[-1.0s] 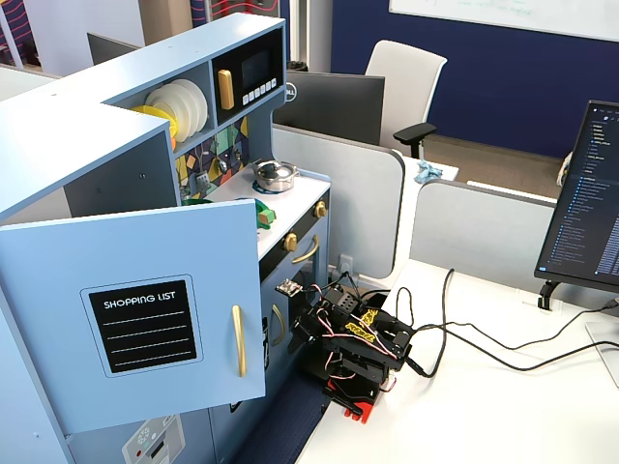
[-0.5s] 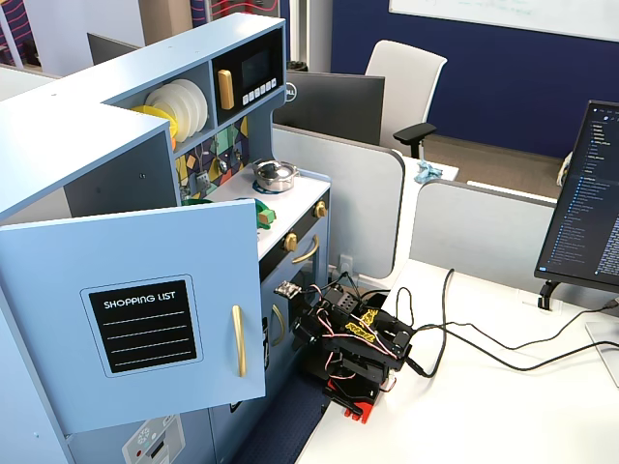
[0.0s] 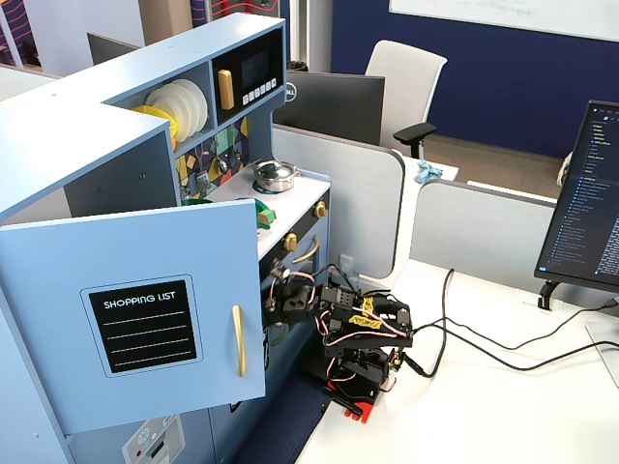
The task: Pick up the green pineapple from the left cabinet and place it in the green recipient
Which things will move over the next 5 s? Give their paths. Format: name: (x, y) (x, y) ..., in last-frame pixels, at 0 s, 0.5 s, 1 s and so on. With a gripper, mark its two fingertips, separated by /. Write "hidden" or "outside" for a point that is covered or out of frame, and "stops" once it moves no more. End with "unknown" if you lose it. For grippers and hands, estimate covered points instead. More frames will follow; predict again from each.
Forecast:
green toy pineapple: hidden hidden hidden hidden hidden hidden hidden (246, 234) (221, 213) hidden hidden
black robot gripper: (238, 330)/(240, 322) (221, 330)/(227, 314) (197, 334)/(207, 312) (182, 332)/(193, 309) (170, 331)/(182, 307) (166, 329)/(175, 311) (195, 304)/(204, 286) (238, 247)/(249, 229) (214, 225)/(227, 210) (215, 237)/(227, 224) (232, 270)/(241, 260)

